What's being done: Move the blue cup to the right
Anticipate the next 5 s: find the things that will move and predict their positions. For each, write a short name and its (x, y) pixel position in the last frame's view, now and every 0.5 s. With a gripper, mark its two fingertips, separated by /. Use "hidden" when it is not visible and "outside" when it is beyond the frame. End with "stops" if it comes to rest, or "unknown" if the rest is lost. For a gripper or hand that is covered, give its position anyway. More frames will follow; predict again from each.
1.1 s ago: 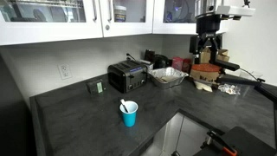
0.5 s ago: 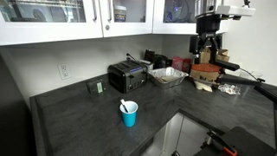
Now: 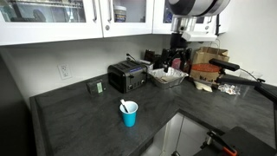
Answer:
blue cup with marker: (129, 114) (129, 114) (129, 114) (129, 114) (129, 112) (129, 108) (132, 104) (136, 100) (140, 96) stops
gripper: (181, 69)/(167, 71) (161, 83)/(147, 86) (148, 97)/(134, 98) (144, 107)/(131, 110) (138, 111)/(131, 112) (134, 109)/(134, 109) (141, 98)/(140, 98) (146, 94)/(146, 94) (146, 96)/(146, 96) (149, 95)/(142, 94) (151, 90)/(139, 89)

